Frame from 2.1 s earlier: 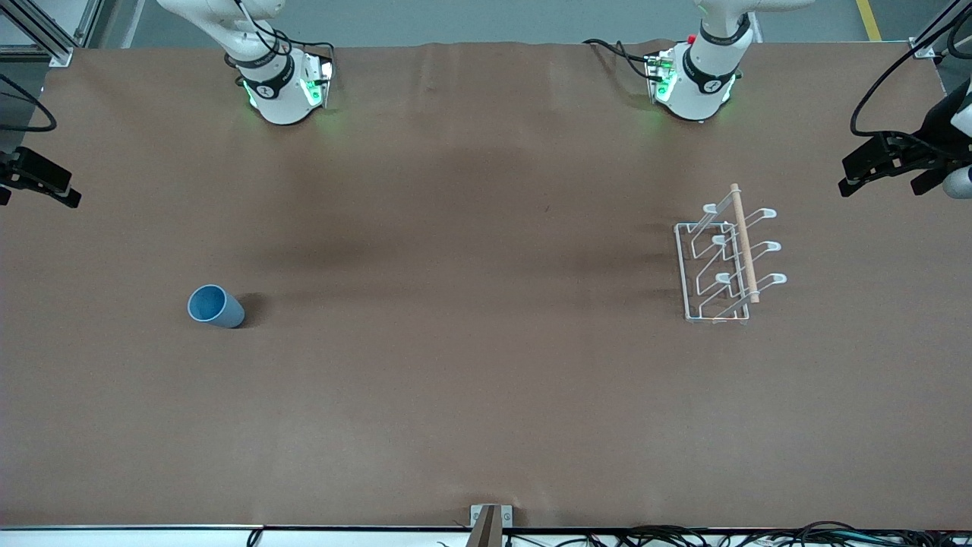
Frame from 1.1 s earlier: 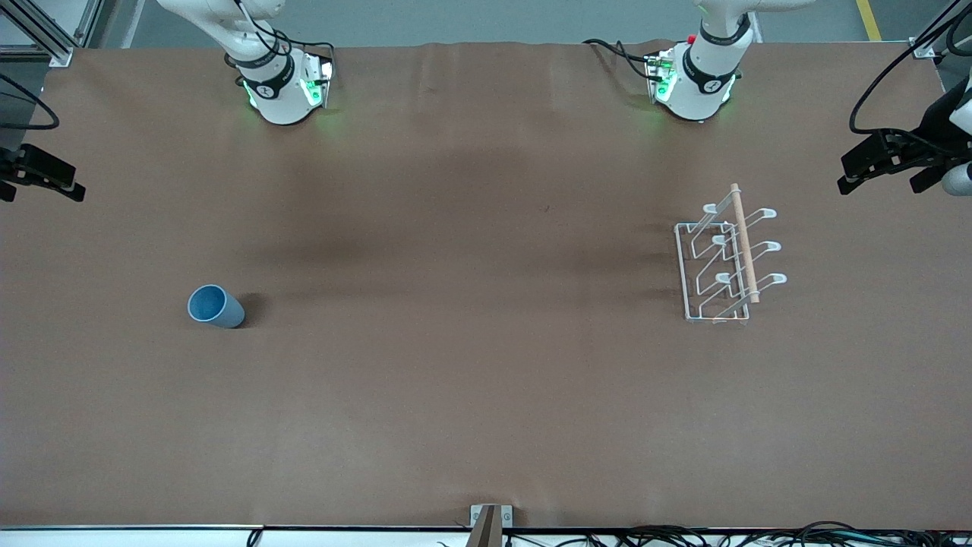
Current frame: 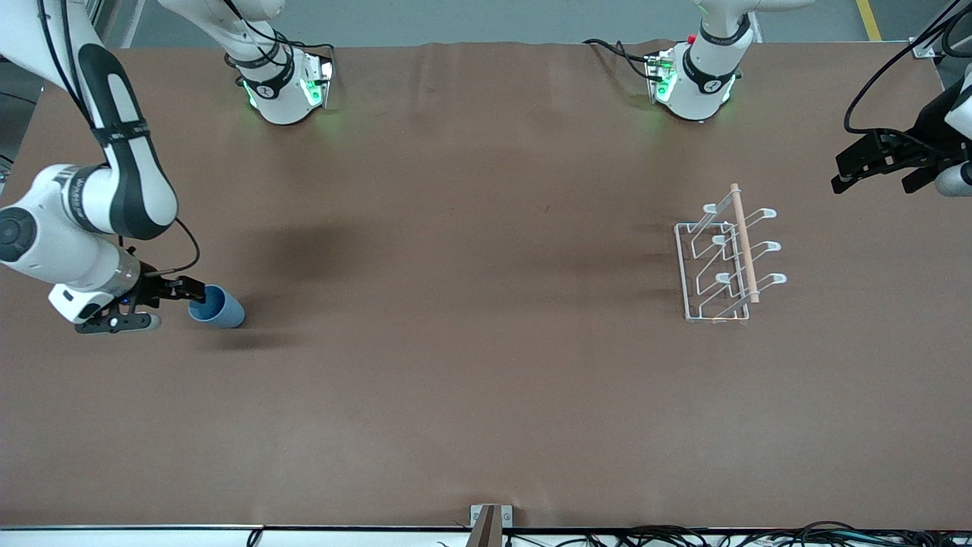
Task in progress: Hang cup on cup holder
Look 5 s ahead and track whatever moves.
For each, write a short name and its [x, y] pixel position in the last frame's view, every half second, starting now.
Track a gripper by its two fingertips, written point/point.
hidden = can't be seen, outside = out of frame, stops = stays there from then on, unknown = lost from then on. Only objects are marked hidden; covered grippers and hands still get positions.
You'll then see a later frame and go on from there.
blue cup: [216, 307] [216, 307] [215, 307] [224, 305] [252, 299] [385, 246] [475, 190] [498, 167] stops
robot's left gripper: [837, 188]/[903, 188] [836, 189]/[901, 188] [833, 188]/[898, 188] [831, 188]/[896, 188] [830, 189]/[895, 189] [820, 187]/[886, 193] [735, 172]/[790, 206] [608, 133]/[644, 180] [503, 128]/[529, 178] [478, 140]/[502, 188] [481, 145]/[501, 188]
robot's right gripper: [156, 302]/[199, 298] [176, 308]/[215, 304] [194, 309]/[207, 309] [184, 316]/[186, 316] [234, 307]/[236, 307] [384, 249]/[385, 248] [470, 188]/[471, 188] [492, 166]/[493, 165] stops

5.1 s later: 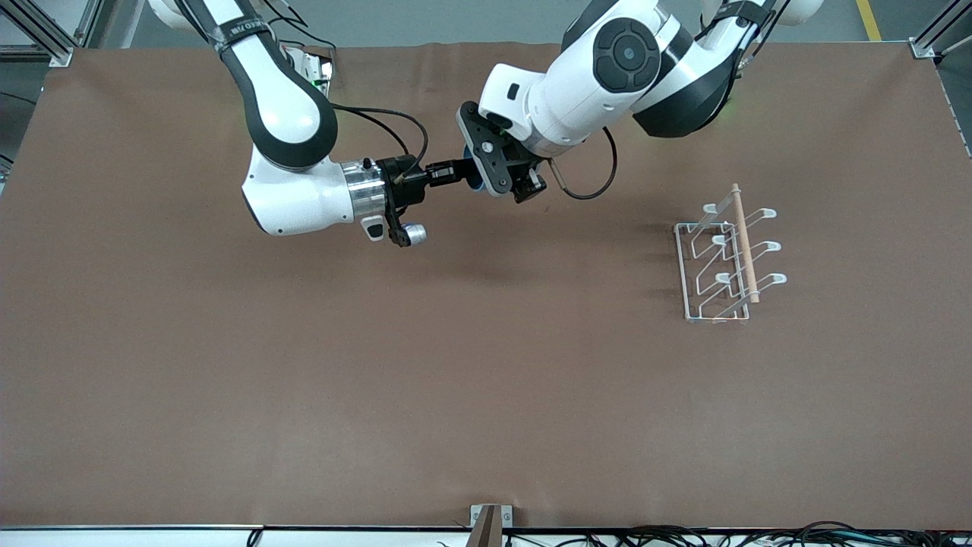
blue cup: [501, 166] [569, 184] [636, 201] [699, 226] [742, 258] [747, 275] [728, 280] [711, 290] stops
robot's left gripper: [482, 145]/[501, 187] [525, 166]/[540, 206] [616, 193]/[629, 230] [699, 214]/[707, 252] [750, 249]/[753, 287] [750, 262]/[750, 299] [741, 252]/[746, 291] [742, 254]/[762, 292] [733, 253]/[788, 268] [766, 242]/[828, 243] [815, 199]/[879, 196]
robot's right gripper: [493, 162]/[494, 162] [480, 169]/[494, 167] [365, 227]/[391, 230] [201, 270]/[240, 276] [82, 252]/[136, 255] [22, 206]/[81, 212] [9, 201]/[69, 210] [19, 203]/[79, 210] [9, 200]/[74, 204] stops

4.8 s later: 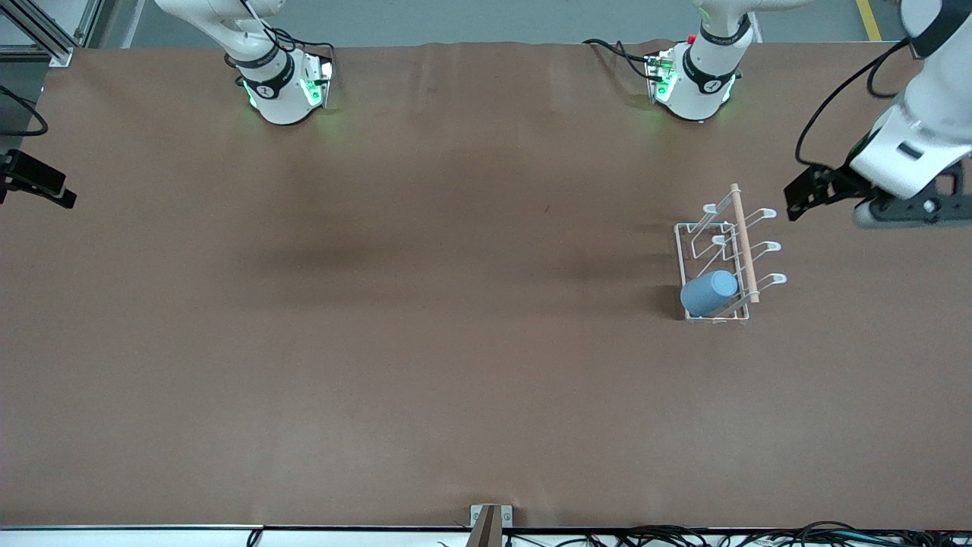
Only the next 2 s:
robot's left gripper: [794, 216]/[856, 214] [839, 175]/[907, 171] [839, 189]/[907, 185] stops

